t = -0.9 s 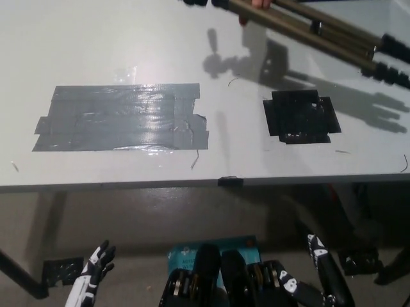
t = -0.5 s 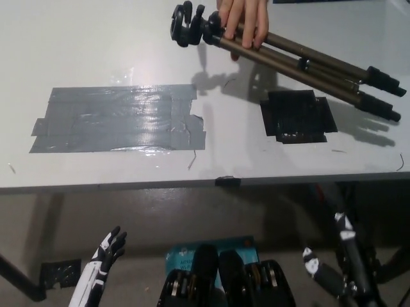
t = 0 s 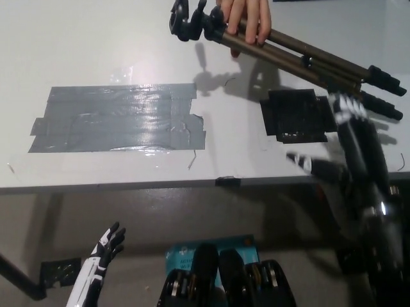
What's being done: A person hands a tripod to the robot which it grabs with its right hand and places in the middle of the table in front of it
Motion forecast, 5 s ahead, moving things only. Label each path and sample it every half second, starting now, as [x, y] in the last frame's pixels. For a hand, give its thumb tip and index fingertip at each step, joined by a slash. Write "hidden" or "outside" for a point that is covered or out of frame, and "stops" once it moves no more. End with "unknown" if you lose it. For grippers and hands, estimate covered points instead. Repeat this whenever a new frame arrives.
folded bronze and black tripod: [285, 58] [291, 51] [277, 61] [279, 76] [288, 86] [298, 106] [298, 118] [288, 112] [290, 116] stops
human hand: [234, 56]/[231, 33] [235, 51]/[232, 24] [229, 60]/[229, 35] [232, 75]/[234, 51] outside outside outside outside outside outside outside
left robot hand: [122, 248]/[118, 223] [113, 235]/[108, 210] [113, 237]/[107, 212] [114, 239]/[108, 214] [115, 244]/[109, 218] [117, 247]/[110, 221] [118, 248]/[111, 222] [118, 249]/[111, 222] [119, 247]/[111, 219] [120, 239]/[113, 212] [119, 237]/[113, 211]
right robot hand: [288, 155]/[325, 82] [294, 97]/[303, 21] [286, 91]/[290, 34] [288, 102]/[294, 41] [296, 110]/[296, 54] [308, 127]/[299, 70] [309, 136]/[298, 77] [302, 130]/[297, 70] [306, 120]/[311, 52] [311, 119]/[324, 37] [286, 187]/[317, 113]

